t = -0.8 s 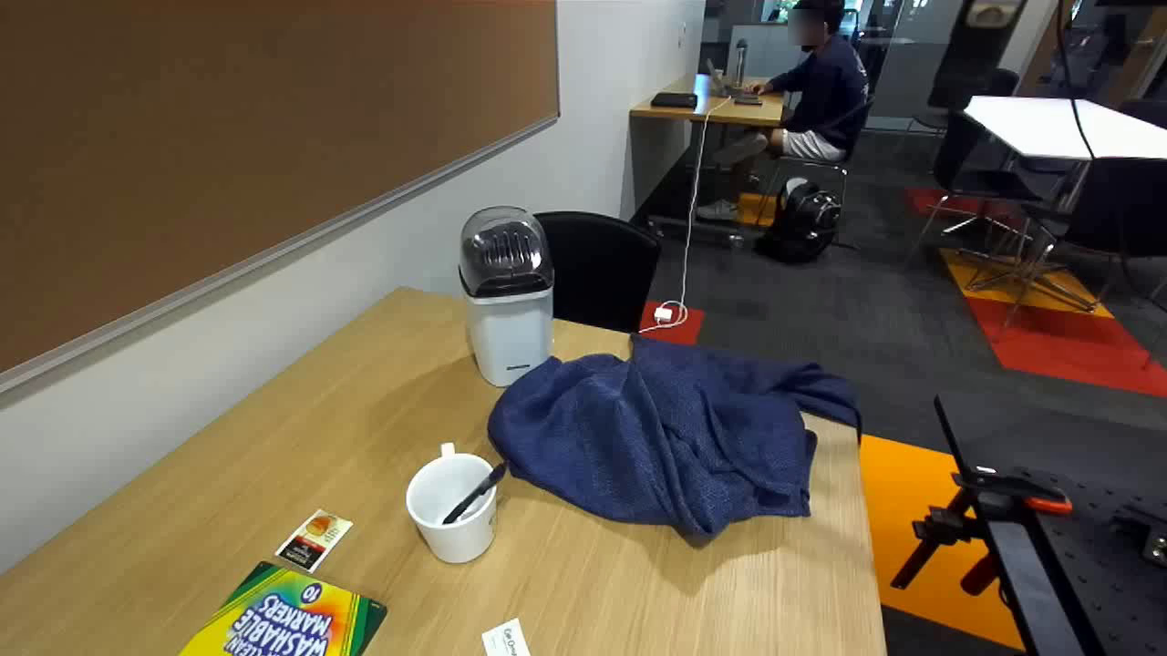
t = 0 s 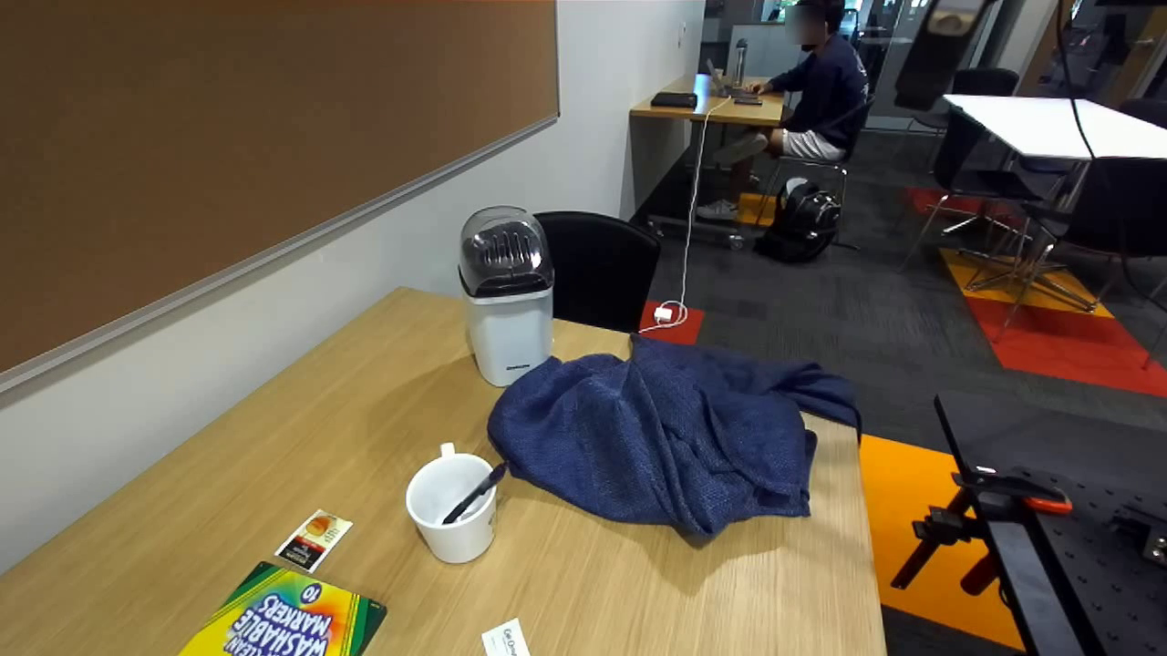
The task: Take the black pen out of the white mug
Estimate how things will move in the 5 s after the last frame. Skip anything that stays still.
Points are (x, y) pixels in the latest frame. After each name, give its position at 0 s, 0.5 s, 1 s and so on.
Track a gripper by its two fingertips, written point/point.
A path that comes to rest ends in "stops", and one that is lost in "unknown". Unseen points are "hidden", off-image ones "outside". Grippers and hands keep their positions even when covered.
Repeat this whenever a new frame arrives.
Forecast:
gripper: (898, 105)/(906, 92) (729, 139)/(709, 157) (621, 219)/(611, 264) (585, 295)/(579, 349) (566, 350)/(559, 407) (560, 352)/(552, 410) (532, 379)/(522, 441) (514, 407)/(507, 472) (498, 426)/(492, 480) (493, 452)/(489, 486) (487, 467)/(486, 479)

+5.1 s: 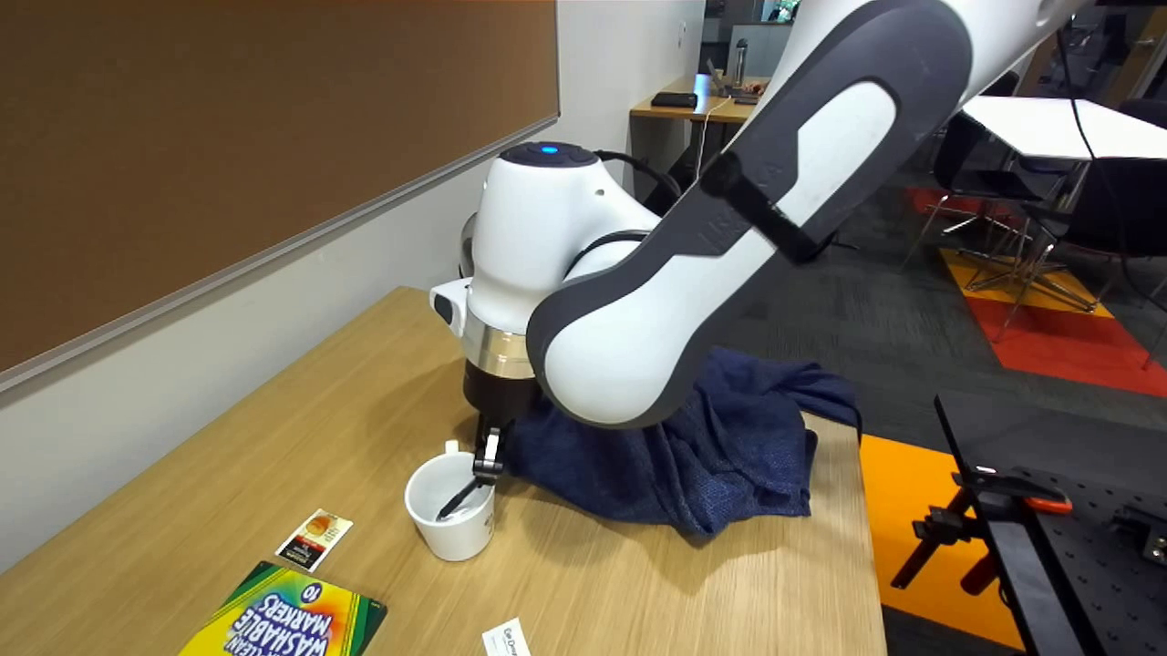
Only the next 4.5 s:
black pen: (465, 492) (469, 464) (529, 419) (571, 426) (552, 497) (580, 516) (634, 553) (652, 587) (653, 607) (660, 617)
gripper: (486, 467)/(484, 478) (489, 439)/(486, 451) (549, 392)/(547, 404) (592, 394)/(594, 407) (587, 460)/(592, 475) (609, 478)/(616, 491) (656, 498)/(664, 508) (651, 488)/(683, 526) (625, 464)/(671, 525) (630, 408)/(651, 472)

